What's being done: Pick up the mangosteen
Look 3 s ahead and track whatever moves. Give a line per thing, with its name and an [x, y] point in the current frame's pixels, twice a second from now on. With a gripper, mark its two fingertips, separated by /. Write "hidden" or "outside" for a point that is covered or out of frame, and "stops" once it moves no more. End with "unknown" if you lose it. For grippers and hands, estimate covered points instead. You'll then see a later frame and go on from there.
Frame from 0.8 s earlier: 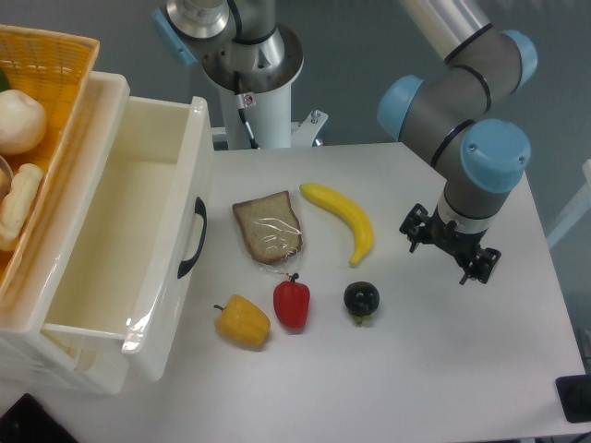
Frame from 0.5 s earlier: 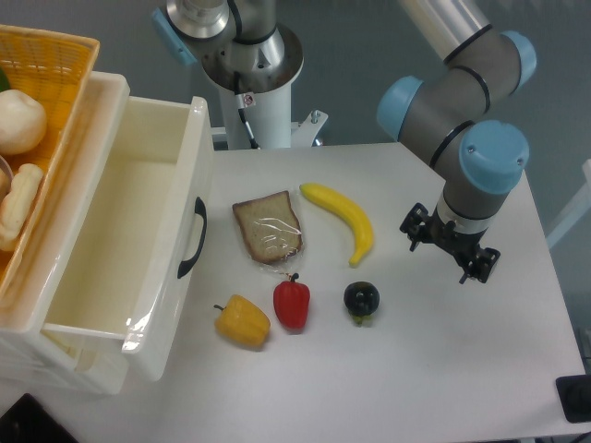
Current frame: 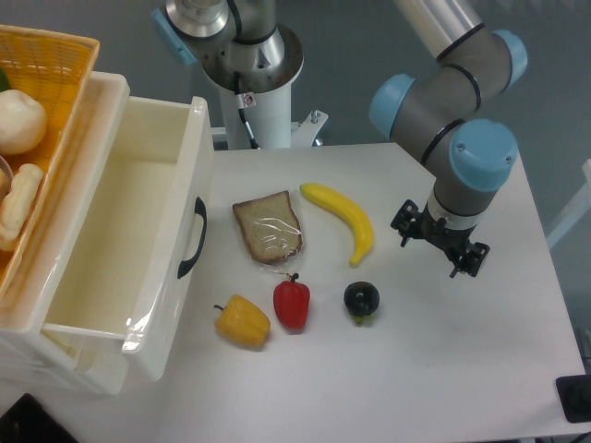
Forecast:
gripper: [450, 270]/[405, 243] [433, 274]/[387, 249] [400, 310]/[355, 286] [387, 305]/[344, 281] [385, 308]/[343, 284] [390, 309]/[348, 285] [380, 306]/[357, 294]

